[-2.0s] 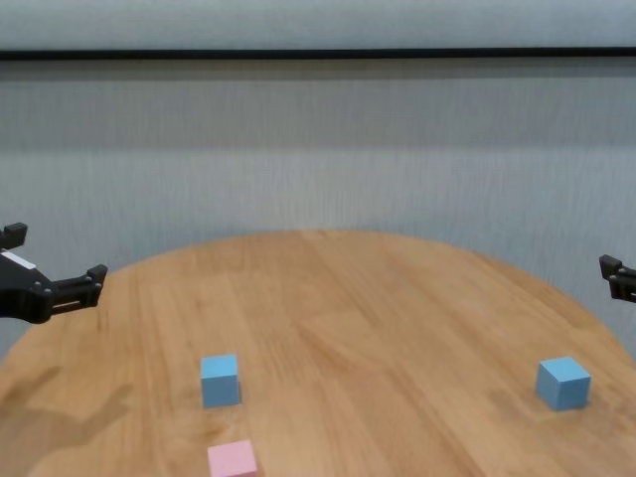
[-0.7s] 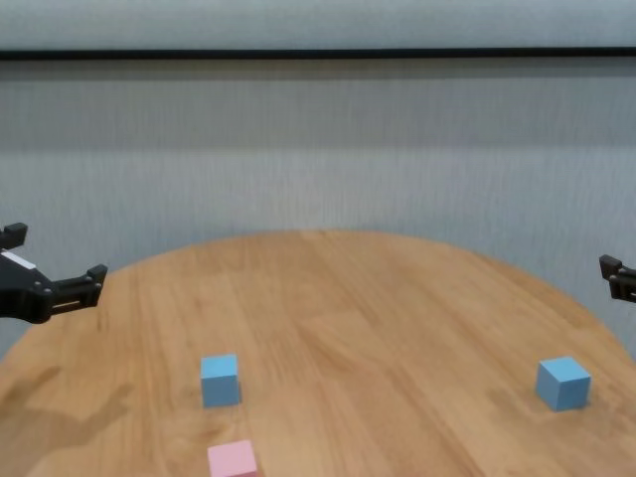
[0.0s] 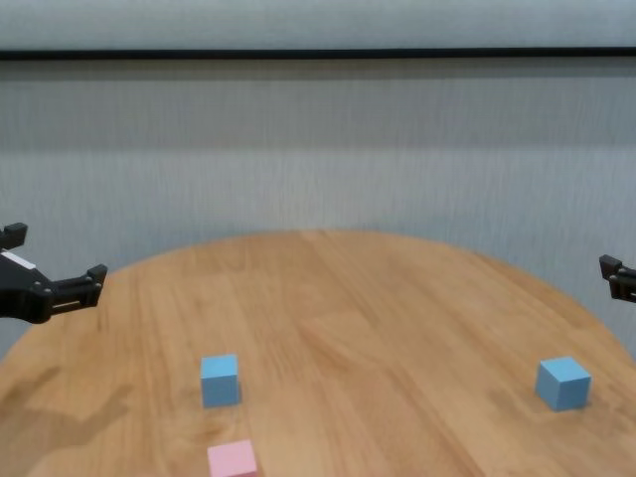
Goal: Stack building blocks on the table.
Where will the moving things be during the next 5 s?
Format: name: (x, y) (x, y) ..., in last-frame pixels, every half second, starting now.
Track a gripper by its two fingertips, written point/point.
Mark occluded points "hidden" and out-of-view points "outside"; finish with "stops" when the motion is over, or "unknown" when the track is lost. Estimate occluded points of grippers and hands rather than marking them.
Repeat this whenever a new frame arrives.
robot's left gripper: (22, 221)/(96, 261) outside/(72, 263) outside/(50, 291) (81, 282)/(136, 348) (169, 314)/(220, 382) (194, 335)/(241, 401) (203, 347)/(249, 411) (209, 374)/(253, 437) (210, 403)/(254, 465) (211, 405)/(255, 467) (208, 400)/(254, 461)

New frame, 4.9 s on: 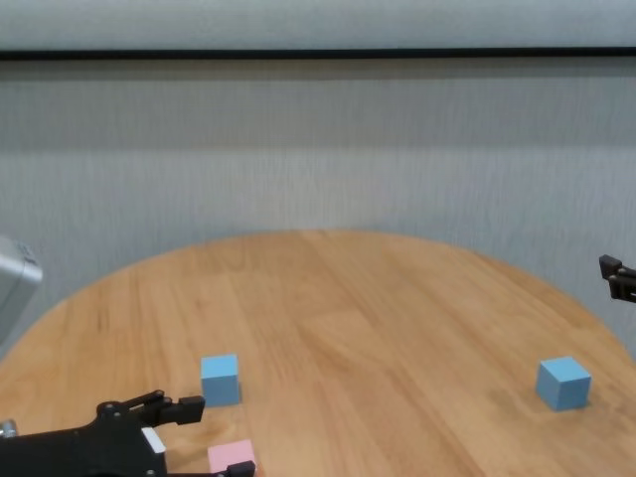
pink cube: (234, 468) (234, 468) (234, 468) (234, 468) (234, 468) (234, 468) (234, 469) (235, 470) (237, 473) (235, 435) (250, 366)
robot's left gripper: (208, 401)/(254, 462) (209, 402)/(255, 464) (216, 409)/(262, 474) (222, 416)/outside (225, 421)/outside (226, 428)/outside (228, 432)/outside (235, 440)/outside (239, 447)/outside (238, 414)/(257, 439) (252, 346)/(272, 368)

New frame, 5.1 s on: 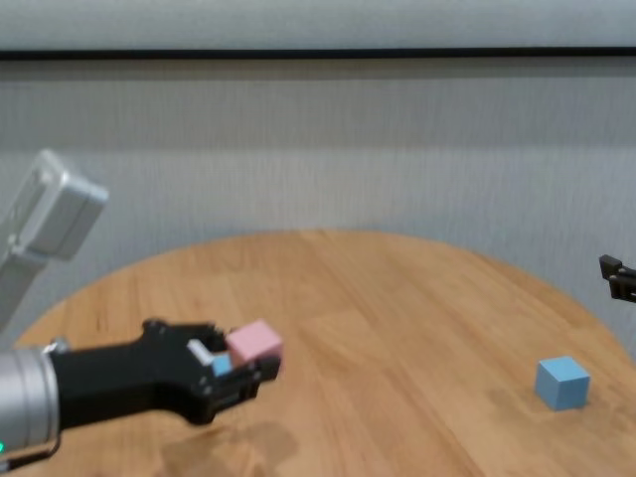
pink cube: (254, 351) (293, 324) (321, 330) (335, 331) (337, 335) (339, 342) (342, 351) (345, 360) (343, 370) stops
robot's left gripper: (257, 335)/(277, 357) (289, 309)/(310, 329) (317, 312)/(338, 333) (331, 310)/(352, 330) (331, 313)/(352, 332) (336, 325)/(356, 344) (343, 339)/(363, 359) (341, 341)/(363, 362) (327, 326)/(360, 357) (284, 278)/(332, 320) (235, 250)/(286, 297)

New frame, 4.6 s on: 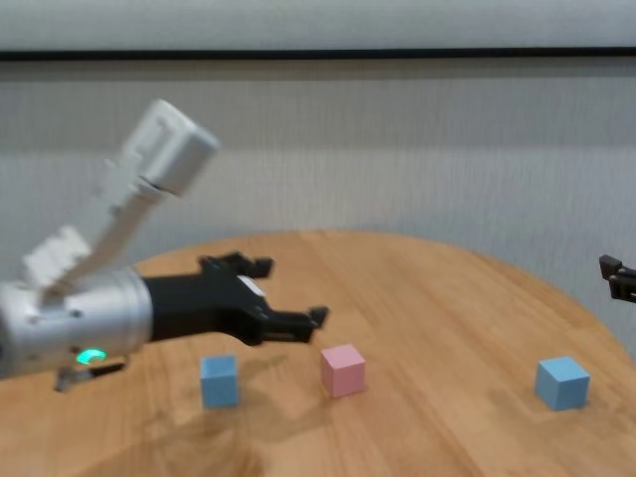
robot's left gripper: (273, 268)/(322, 312) (229, 250)/(280, 297) stops
robot's right gripper: (600, 264)/outside (600, 264)/outside (588, 264)/outside (557, 279)/(629, 246) (538, 295)/(611, 271) (526, 293)/(601, 275) (526, 304)/(603, 289) (523, 322)/(602, 306) (527, 334)/(606, 318) (521, 346)/(599, 329) (520, 360)/(598, 342)

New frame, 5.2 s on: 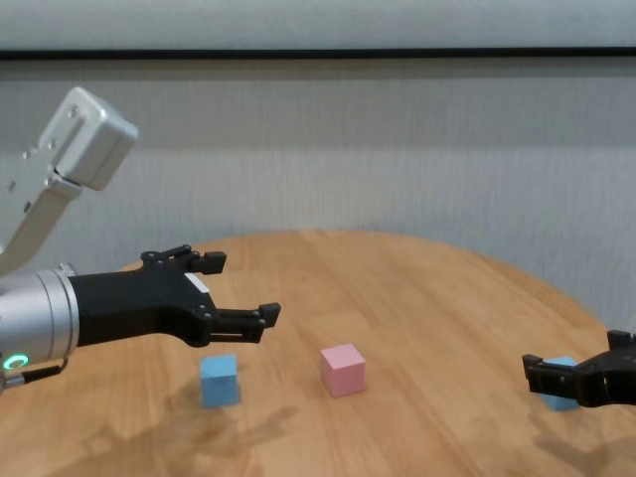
robot's right gripper: (522, 365)/(600, 346) (522, 373)/(599, 354) (524, 382)/(601, 363) (521, 390)/(597, 372) (517, 395)/(593, 377) (515, 392)/(590, 374) (512, 391)/(586, 374) (512, 392)/(586, 375) (512, 394)/(586, 377) (515, 393)/(583, 378) (525, 389)/(574, 378)

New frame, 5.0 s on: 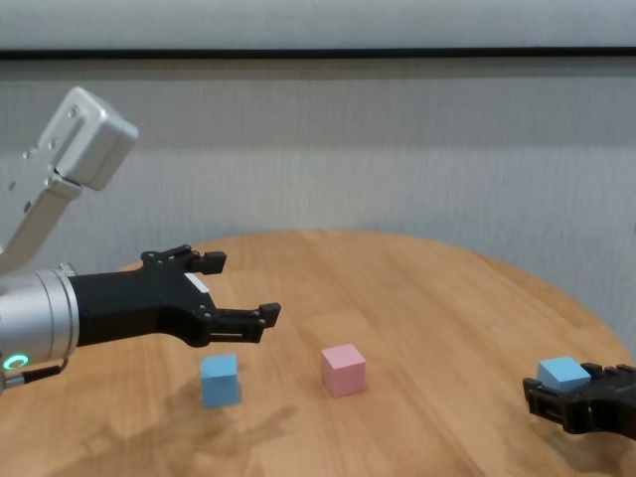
blue cube: (562, 384) (558, 383) (541, 326) (453, 309) (397, 309) (367, 317) (353, 324) (351, 330) (353, 332) (351, 339) (350, 339)
robot's right gripper: (525, 389)/(574, 378) (534, 381)/(565, 374) (506, 340)/(533, 334) (430, 308)/(454, 301) (376, 309)/(400, 301) (346, 320)/(370, 312) (333, 328)/(357, 318) (331, 334)/(355, 324) (331, 337)/(355, 328) (329, 343)/(353, 333) (330, 343)/(354, 333)

